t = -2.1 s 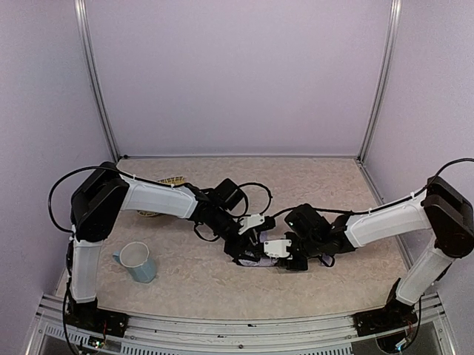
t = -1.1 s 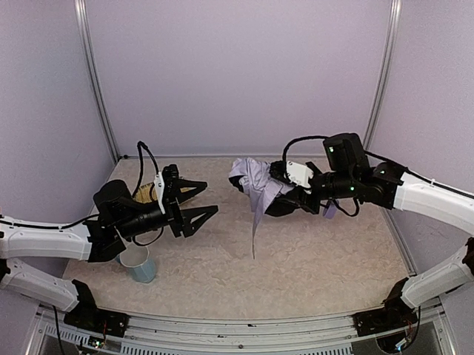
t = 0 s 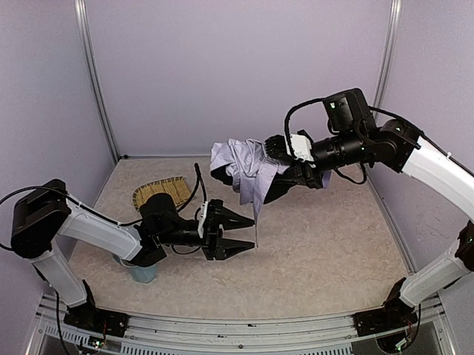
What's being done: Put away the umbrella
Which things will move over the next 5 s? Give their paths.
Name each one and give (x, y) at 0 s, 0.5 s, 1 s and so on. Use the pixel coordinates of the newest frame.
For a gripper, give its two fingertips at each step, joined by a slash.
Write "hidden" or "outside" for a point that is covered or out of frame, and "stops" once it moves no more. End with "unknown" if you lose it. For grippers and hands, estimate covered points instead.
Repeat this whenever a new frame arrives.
lilac and black folding umbrella: (264, 170) (261, 168) (259, 166) (261, 167) (258, 212) (247, 256) (247, 266) (248, 268) (248, 269) (249, 269) (253, 271)
robot's left gripper: (254, 223)/(253, 245) (253, 209)/(251, 241) (261, 236)/(257, 254) (254, 240)/(254, 241) (244, 201)/(244, 201) (248, 211)/(248, 212) (242, 227)/(242, 227) (216, 164)/(232, 176) (216, 221)/(226, 249) (238, 253)/(236, 281) (241, 266)/(239, 277)
robot's right gripper: (268, 179)/(266, 165) (266, 176)/(263, 161) (266, 175)/(263, 161) (268, 174)/(265, 159) (264, 221)/(260, 207) (250, 273)/(248, 263) (251, 280)/(250, 272) (253, 283)/(252, 277) (253, 280)/(252, 276) (252, 280)/(252, 276) (258, 278)/(259, 272)

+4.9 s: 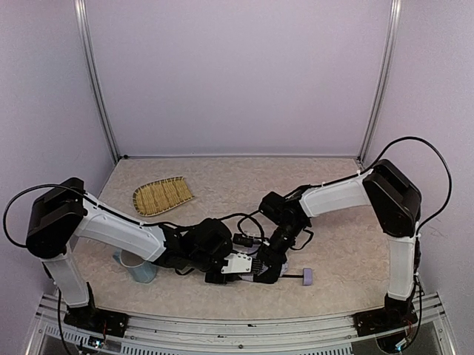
lilac and black folding umbrella: (253, 271) (254, 271) (255, 271) (255, 271) (254, 270) (255, 269) (256, 269) (257, 269) (258, 269) (259, 267) (264, 258)
robot's left gripper: (240, 265)/(239, 277) (241, 267)/(239, 279) (241, 267)/(240, 279) (241, 268)/(240, 279) (241, 267)/(240, 279) (242, 266)/(241, 278) (244, 268)/(243, 279) (245, 268)/(244, 279) (246, 268)/(245, 279) (247, 267)/(246, 278) (250, 257)/(250, 267)
robot's right gripper: (256, 278)/(257, 274) (271, 256)/(276, 241) (258, 230)/(270, 219) (255, 245)/(257, 243) (248, 236)/(248, 236) (248, 219)/(248, 219) (249, 221)/(260, 211) (248, 245)/(256, 233) (252, 242)/(252, 242) (251, 232)/(251, 231) (258, 238)/(258, 237)

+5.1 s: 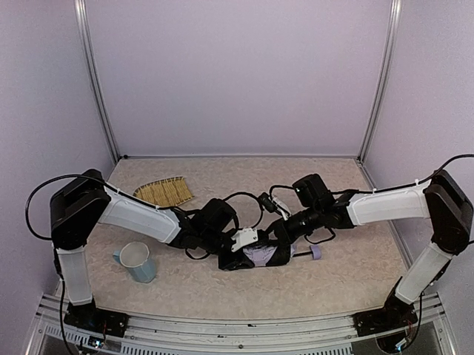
robot's right gripper: (258, 241)/(258, 241) (256, 251)/(256, 251) (254, 255)/(255, 254) (262, 280)/(265, 276) (284, 237)/(287, 231) (262, 242)/(262, 233) (257, 255)/(257, 252) (259, 244)/(259, 243) (261, 242)/(264, 232) (248, 236)/(254, 225) (251, 245)/(251, 243)

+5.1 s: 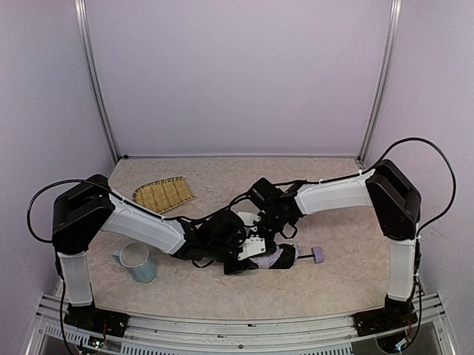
lilac and black folding umbrella: (270, 257) (267, 252) (271, 256) (266, 269) (264, 272) (262, 267) (258, 255) (258, 255) (257, 258) stops
robot's left gripper: (254, 257)/(255, 268) (252, 254)/(253, 264) (255, 256)/(256, 267) (254, 264)/(253, 275) (254, 266)/(252, 277) (252, 263)/(251, 275) (244, 250)/(246, 261) (243, 253)/(244, 264) (244, 257)/(244, 268) stops
robot's right gripper: (251, 244)/(252, 243) (259, 231)/(259, 231) (262, 245)/(262, 245) (258, 268)/(258, 267) (257, 278)/(256, 272) (262, 283)/(261, 271) (267, 304)/(264, 293) (275, 203)/(284, 190) (264, 234)/(271, 223) (259, 236)/(262, 229) (256, 234)/(262, 222)

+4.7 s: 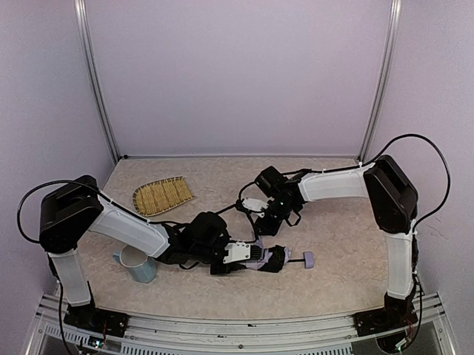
lilac and black folding umbrella: (256, 260) (256, 260) (257, 260) (258, 260) (258, 260) (260, 260) (261, 257) (262, 256) (262, 254) (263, 251) (260, 251)
robot's left gripper: (244, 257)/(244, 269) (245, 258)/(244, 269) (245, 258)/(245, 269) (246, 258)/(246, 270) (247, 258)/(246, 270) (248, 258)/(247, 270) (248, 255)/(249, 266) (249, 254)/(249, 264) (249, 254)/(249, 264) (248, 251)/(249, 260) (248, 250)/(249, 259)
robot's right gripper: (258, 234)/(261, 229) (255, 234)/(261, 222) (251, 230)/(256, 212) (257, 232)/(263, 217) (261, 234)/(264, 228) (262, 230)/(262, 229) (253, 249)/(253, 249) (251, 258)/(251, 258) (249, 260)/(252, 257) (262, 276)/(265, 272) (276, 230)/(282, 224)

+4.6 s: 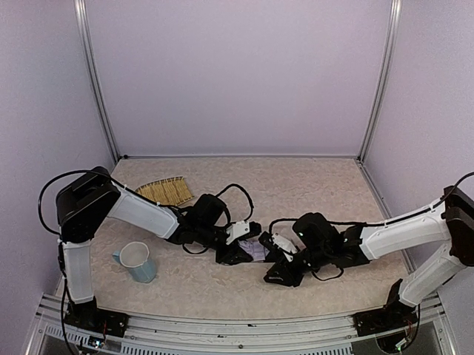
lilac and black folding umbrella: (263, 251) (259, 250) (255, 249) (252, 248) (245, 228) (230, 165) (243, 69) (242, 215) (254, 200) (284, 204) (304, 211)
robot's left gripper: (248, 251)/(249, 260) (248, 250)/(249, 260) (229, 231)/(233, 264) (203, 214)/(217, 246) (195, 212)/(211, 242) (166, 182)/(192, 206) (158, 151)/(187, 173) (166, 163)/(193, 185) (170, 169)/(197, 191) (179, 178)/(204, 201) (183, 182)/(207, 204)
robot's right gripper: (265, 279)/(268, 274) (274, 226)/(281, 218) (266, 228)/(272, 209) (247, 260)/(244, 243) (239, 252)/(238, 245) (218, 171)/(221, 162) (223, 69)/(229, 61) (240, 243)/(245, 237) (240, 184)/(247, 178) (295, 161)/(303, 158) (302, 232)/(310, 229)

